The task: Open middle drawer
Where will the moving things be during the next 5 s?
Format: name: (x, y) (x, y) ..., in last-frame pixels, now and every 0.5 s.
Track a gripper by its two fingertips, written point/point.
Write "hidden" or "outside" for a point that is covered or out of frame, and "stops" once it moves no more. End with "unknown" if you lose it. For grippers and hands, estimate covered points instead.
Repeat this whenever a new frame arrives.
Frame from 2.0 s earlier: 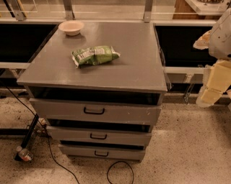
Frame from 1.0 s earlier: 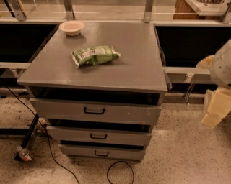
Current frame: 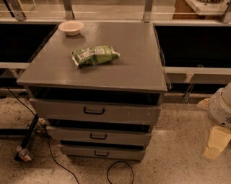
robot gripper: (198, 105)/(208, 157) (195, 107)/(203, 157) (184, 114)/(189, 156) (174, 120)/(178, 158) (167, 124)/(174, 165) (160, 128)/(170, 171) (147, 134)/(165, 182) (147, 135)/(163, 181) (146, 136)/(159, 178) (142, 137)/(155, 177) (141, 138)/(152, 177)

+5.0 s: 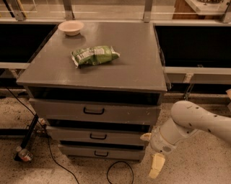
robot gripper: (141, 138)/(152, 177) (138, 137)/(144, 175) (137, 136)/(139, 174) (136, 135)/(134, 172) (135, 132)/(129, 168) (134, 132)/(128, 167) (129, 129)/(123, 164) (128, 131)/(123, 165) (127, 132)/(122, 166) (127, 132)/(121, 165) (126, 130)/(118, 163)

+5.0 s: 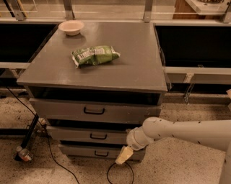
robot gripper: (126, 130)/(118, 163) (126, 128)/(116, 160) (126, 126)/(114, 157) (125, 125)/(112, 157) (123, 128)/(112, 158) (122, 127)/(109, 157) (120, 126)/(107, 156) (120, 127)/(108, 157) (121, 128)/(112, 160) (121, 127)/(111, 159) (122, 127)/(110, 158)

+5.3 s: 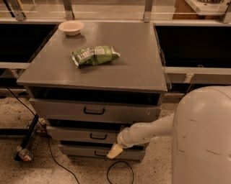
gray drawer with black handle: (99, 134) (99, 134) (99, 135) (99, 135) (99, 136) (99, 136) (99, 136) (98, 137) (98, 138) stops
robot gripper: (122, 126)/(109, 157) (123, 127)/(110, 158) (123, 128)/(112, 160) (124, 129)/(113, 163) (124, 130)/(114, 165) (124, 130)/(114, 165) (122, 129)/(112, 162) (124, 131)/(115, 166) (129, 136)/(122, 172) (135, 139)/(128, 177) (136, 138)/(127, 176)

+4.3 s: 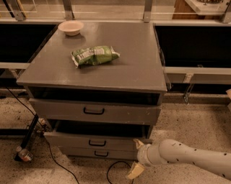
robot gripper: (134, 140)/(128, 178) (136, 139)/(127, 176) (137, 138)/(126, 175) (133, 137)/(123, 173) (128, 135)/(117, 170) (127, 133)/(115, 168) (125, 133)/(114, 167) (123, 133)/(113, 168) (124, 135)/(115, 170) (124, 136)/(117, 173) (126, 134)/(118, 171)

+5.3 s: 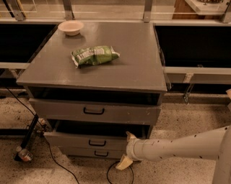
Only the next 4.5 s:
robot gripper: (127, 132)/(117, 168) (125, 132)/(116, 167) (120, 132)/(112, 167) (120, 133)/(113, 169) (122, 135)/(118, 173) (121, 134)/(115, 170) (120, 132)/(113, 167) (119, 132)/(113, 168) (116, 132)/(112, 169) (113, 131)/(109, 167)

